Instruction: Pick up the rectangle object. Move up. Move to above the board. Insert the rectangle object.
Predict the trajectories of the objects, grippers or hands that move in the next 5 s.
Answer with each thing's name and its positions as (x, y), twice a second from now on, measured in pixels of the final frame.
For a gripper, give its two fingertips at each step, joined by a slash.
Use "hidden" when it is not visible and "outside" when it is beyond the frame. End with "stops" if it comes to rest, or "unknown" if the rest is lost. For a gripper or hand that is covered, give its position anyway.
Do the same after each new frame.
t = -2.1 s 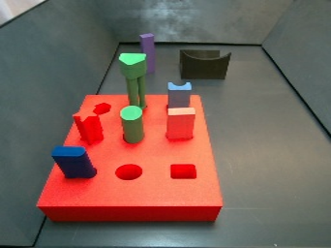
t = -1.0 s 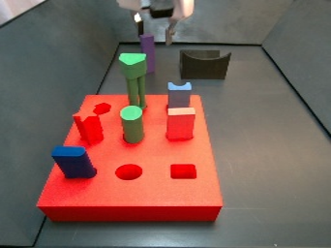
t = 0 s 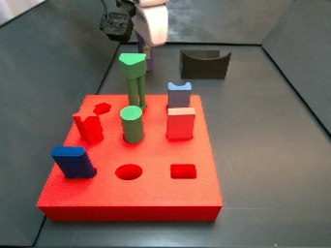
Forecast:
purple rectangular block: (146, 52) (147, 52) (148, 52) (148, 42) (148, 26) hidden hidden hidden hidden hidden hidden
gripper: (149, 60)/(143, 54) (150, 60)/(144, 54) (151, 60)/(146, 55) (151, 51)/(145, 46) (152, 35)/(146, 30) (156, 11)/(149, 7) outside outside outside outside outside

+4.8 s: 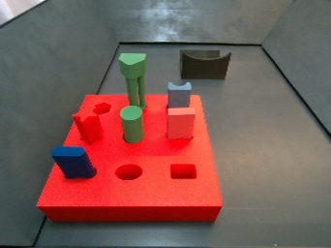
purple rectangular block: hidden hidden hidden hidden (169, 1) (186, 23) (199, 59) (203, 99) (199, 126) (192, 137) (185, 144)
gripper: outside outside outside outside outside (187, 20)/(176, 11) (196, 87)/(189, 70) (196, 125)/(192, 105) (195, 141)/(192, 118) (194, 142)/(192, 120) (190, 149)/(189, 126)

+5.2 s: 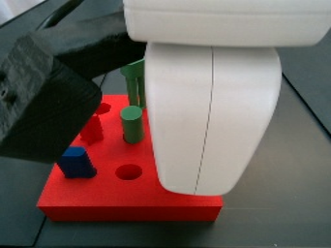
purple rectangular block: (183, 147) (187, 151) (188, 155) (188, 156) (186, 157) (182, 157) (192, 154) (195, 153) (181, 156) (181, 157) (189, 157)
gripper: (188, 155)/(188, 131) (187, 161)/(186, 138) (185, 165)/(184, 143) (184, 166)/(183, 144) (182, 166)/(181, 144) (179, 166)/(179, 144) (192, 163)/(189, 141) (189, 165)/(187, 142) (174, 165)/(173, 143) (173, 166)/(172, 144) (185, 167)/(183, 144)

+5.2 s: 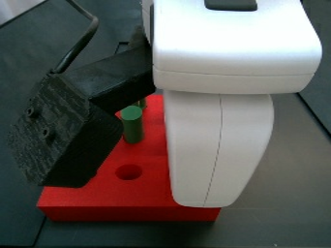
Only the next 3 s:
purple rectangular block: (192, 157) (190, 157) (188, 156) (193, 154) (192, 159) (189, 165) (189, 166)
gripper: (187, 167)/(184, 145) (181, 168)/(180, 145) (182, 166)/(180, 144) (186, 165)/(183, 143) (188, 172)/(185, 150) (182, 181)/(179, 160) (182, 181)/(179, 160)

